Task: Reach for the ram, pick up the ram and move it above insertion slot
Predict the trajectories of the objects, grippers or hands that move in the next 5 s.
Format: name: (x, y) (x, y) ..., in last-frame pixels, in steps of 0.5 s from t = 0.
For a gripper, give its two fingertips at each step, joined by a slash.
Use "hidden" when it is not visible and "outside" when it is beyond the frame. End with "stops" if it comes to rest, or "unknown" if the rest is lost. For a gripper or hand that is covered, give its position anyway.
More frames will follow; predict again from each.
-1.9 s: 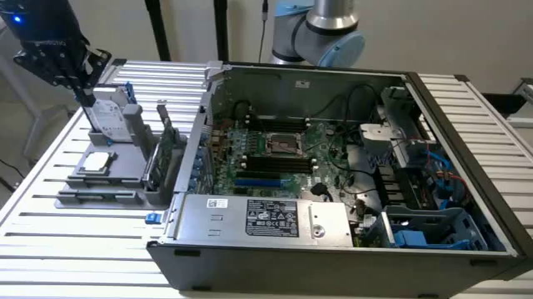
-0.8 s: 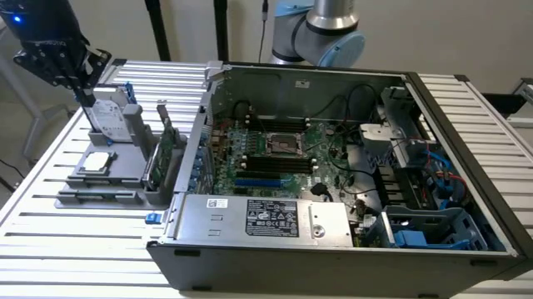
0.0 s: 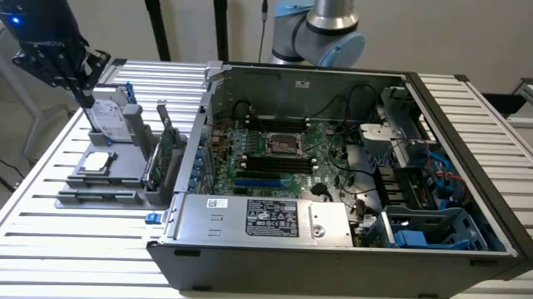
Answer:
gripper: (90, 105)/(89, 105) (84, 115)/(84, 115) (78, 124)/(78, 124) (71, 131)/(70, 130) (65, 132)/(64, 132) stops

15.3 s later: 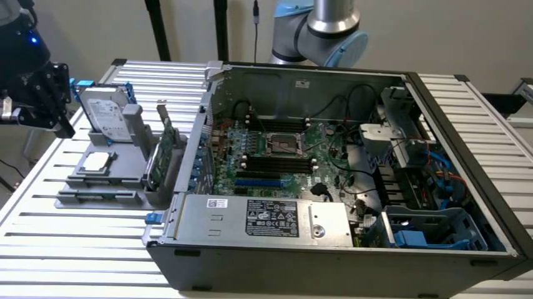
gripper: (68, 136)/(68, 137) (71, 132)/(65, 141) (75, 132)/(65, 148) (77, 135)/(67, 154) (78, 142)/(68, 160) (79, 148)/(69, 167) (81, 152)/(72, 171) (83, 157)/(74, 175) (85, 160)/(76, 179) (87, 164)/(78, 183) (90, 168)/(81, 186)

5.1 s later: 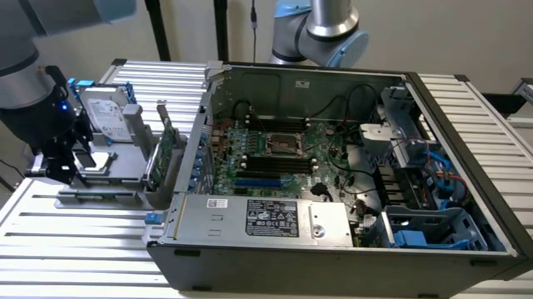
gripper: (90, 168)/(82, 187) (92, 171)/(83, 190) (94, 175)/(86, 193) (96, 178)/(88, 196) (98, 181)/(90, 200) (100, 184)/(93, 202) (102, 186)/(95, 204) (104, 187)/(97, 205) stops

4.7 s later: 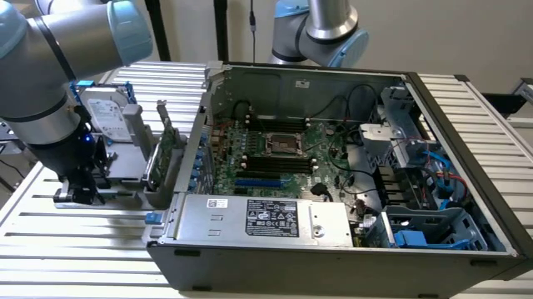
green RAM stick: (97, 196) (97, 197) (97, 197) (97, 198) (96, 196) (95, 195) (94, 193) (90, 185) (87, 178) (83, 170) (79, 161)
gripper: (105, 189)/(99, 206) (105, 193)/(101, 203) (106, 195)/(103, 203) (105, 198)/(104, 199) (105, 198)/(104, 199) (104, 197)/(103, 198) (101, 192)/(100, 193) (97, 185)/(97, 186) (94, 177)/(93, 178) (91, 169)/(91, 170) (89, 161)/(89, 162)

